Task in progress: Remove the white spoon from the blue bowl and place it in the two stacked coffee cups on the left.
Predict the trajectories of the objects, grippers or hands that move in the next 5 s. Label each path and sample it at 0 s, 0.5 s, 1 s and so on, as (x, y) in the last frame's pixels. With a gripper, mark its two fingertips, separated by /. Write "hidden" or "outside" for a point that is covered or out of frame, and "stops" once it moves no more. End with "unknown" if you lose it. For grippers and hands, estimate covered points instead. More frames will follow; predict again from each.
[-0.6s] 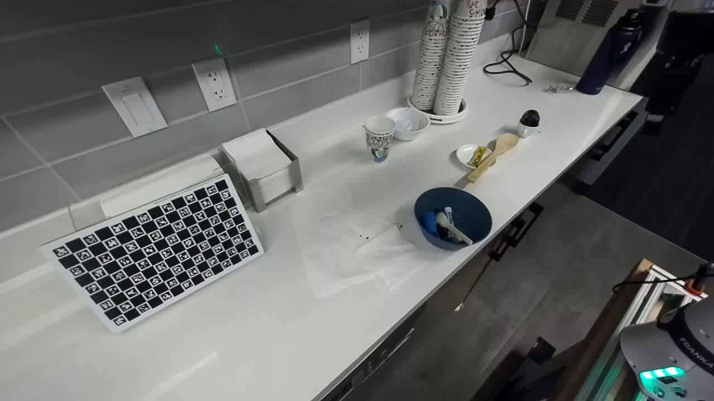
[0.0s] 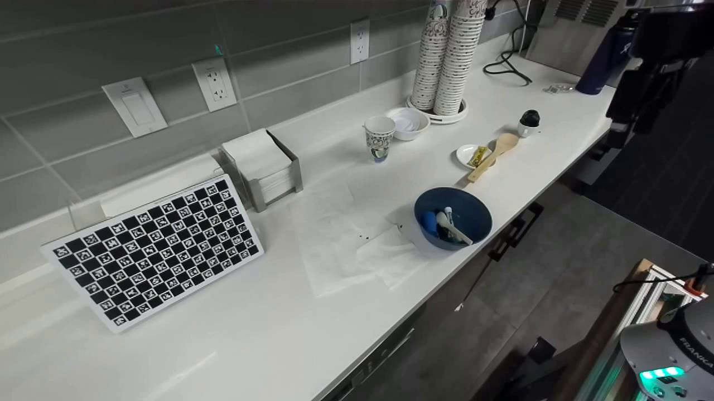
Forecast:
white plastic spoon: (452, 227) (452, 227) (452, 227) (452, 227) (452, 227) (452, 227) (452, 227) (452, 227) (448, 219) (453, 192) (434, 170)
gripper: (640, 132)/(613, 145) (611, 143)/(582, 159) (595, 148)/(562, 162) (517, 194)/(479, 197) (493, 225)/(456, 229) (476, 232)/(448, 233) (467, 232)/(446, 233) (459, 238)/(454, 238) (452, 229)/(450, 229) (462, 195)/(460, 194) (436, 185)/(434, 184)

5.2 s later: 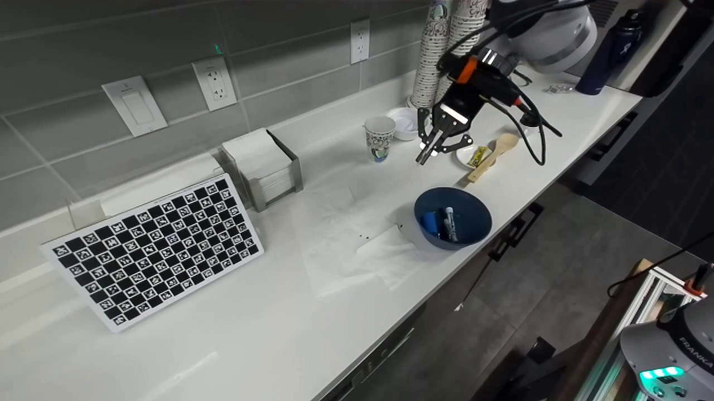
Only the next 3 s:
white plastic spoon: (422, 162) (405, 145) (389, 128) (377, 120) (374, 130) stops
gripper: (423, 167)/(421, 165) (407, 135)/(405, 134) (393, 123)/(391, 121) (374, 115)/(373, 114) (367, 119)/(363, 110) (403, 106)/(388, 85) (487, 102)/(455, 75)

